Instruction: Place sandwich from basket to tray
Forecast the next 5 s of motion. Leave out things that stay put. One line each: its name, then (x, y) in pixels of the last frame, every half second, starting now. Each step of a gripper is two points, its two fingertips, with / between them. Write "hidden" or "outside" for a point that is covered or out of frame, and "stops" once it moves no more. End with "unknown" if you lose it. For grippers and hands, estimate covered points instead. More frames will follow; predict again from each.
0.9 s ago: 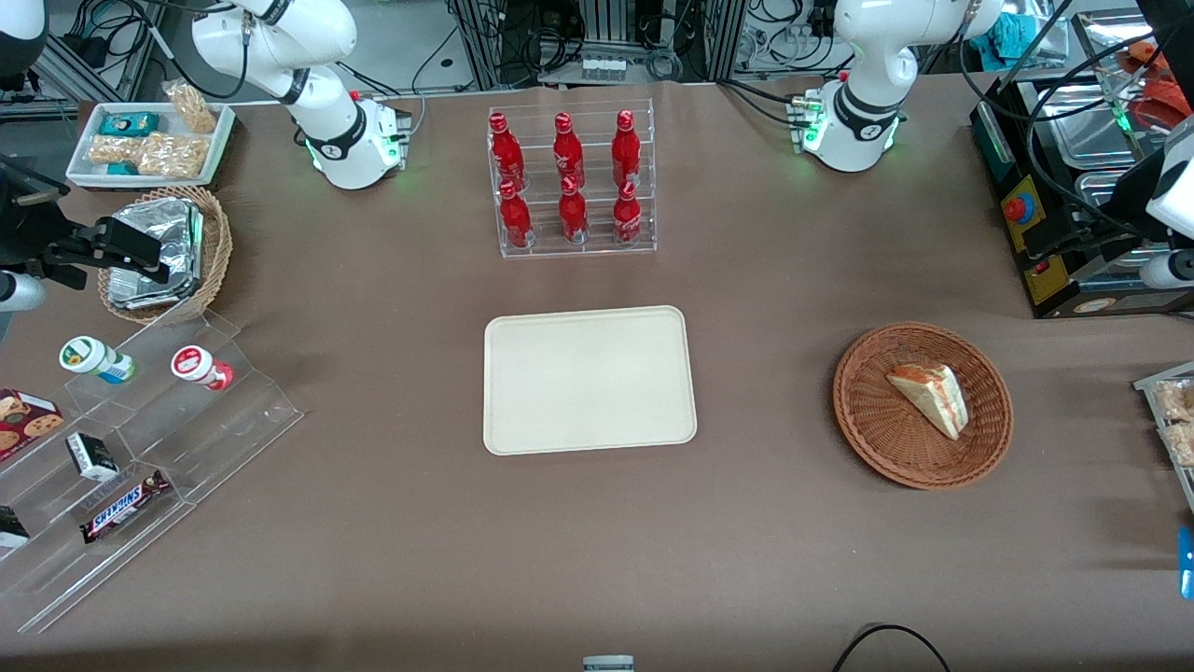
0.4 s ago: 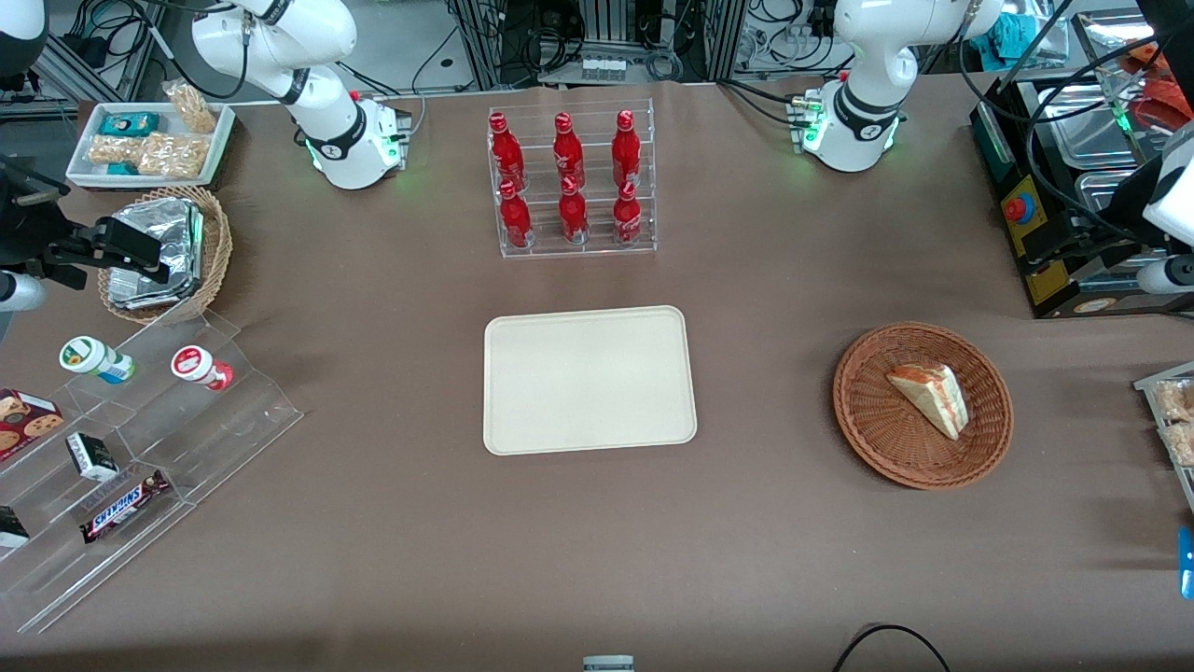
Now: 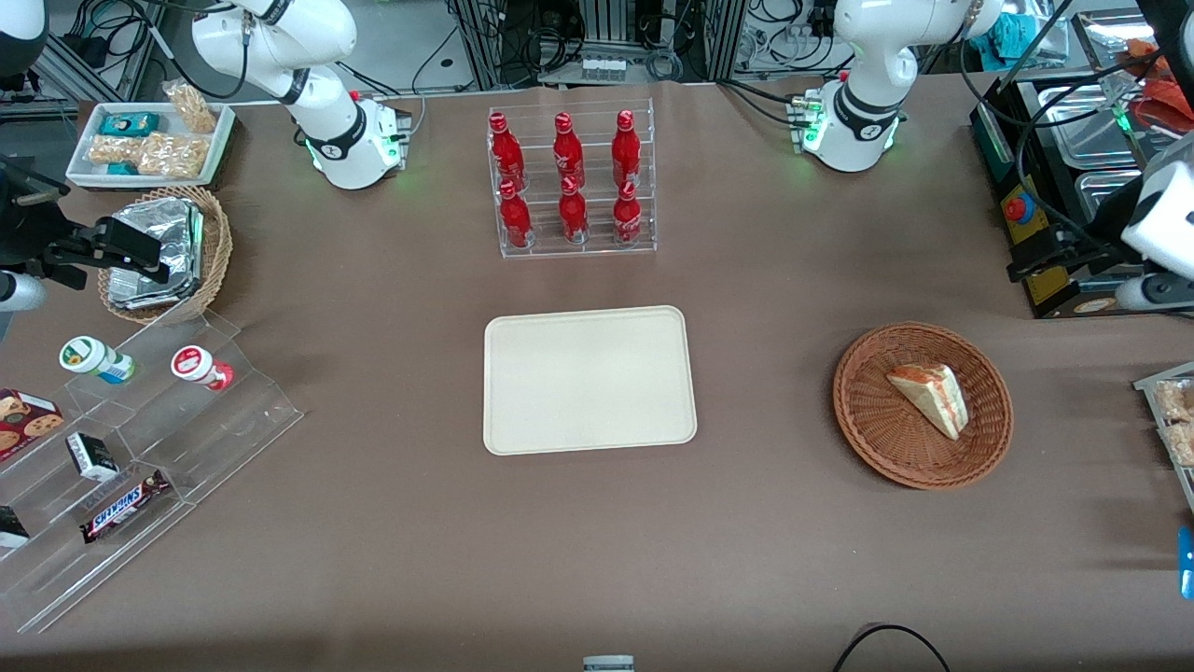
triangular sandwich: (931, 396) (931, 396) (931, 396) (931, 396) (931, 396) (896, 397) (787, 394) (642, 384) (595, 379) (585, 378) (580, 377)
gripper: (1013, 276)/(1085, 268) (965, 349)/(1027, 342) (945, 389)/(993, 372) (942, 405)/(968, 365) (921, 399)/(938, 372) (912, 386)/(919, 380) (780, 373)/(788, 371) (635, 361)/(643, 359) (585, 355)/(592, 353) (570, 357)/(588, 354) (584, 355)/(638, 344)

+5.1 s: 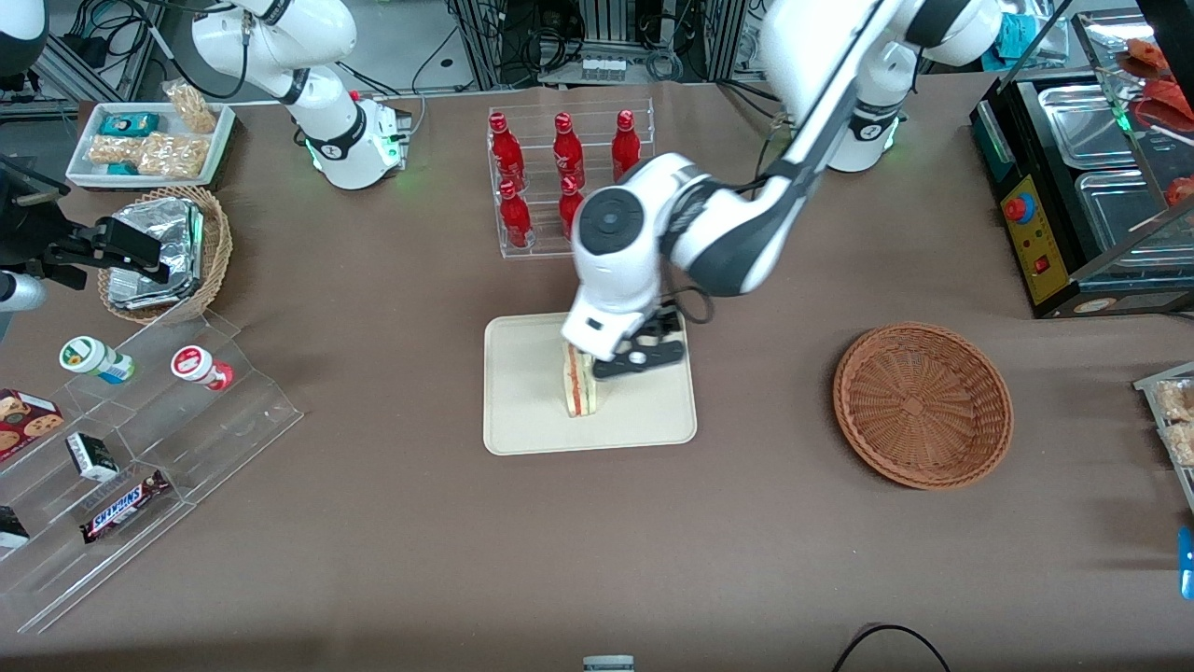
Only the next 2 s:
gripper: (608, 354)/(663, 340) (736, 366)/(795, 352) (841, 327)/(904, 318) (911, 271)/(980, 272) (995, 253)/(1073, 255)

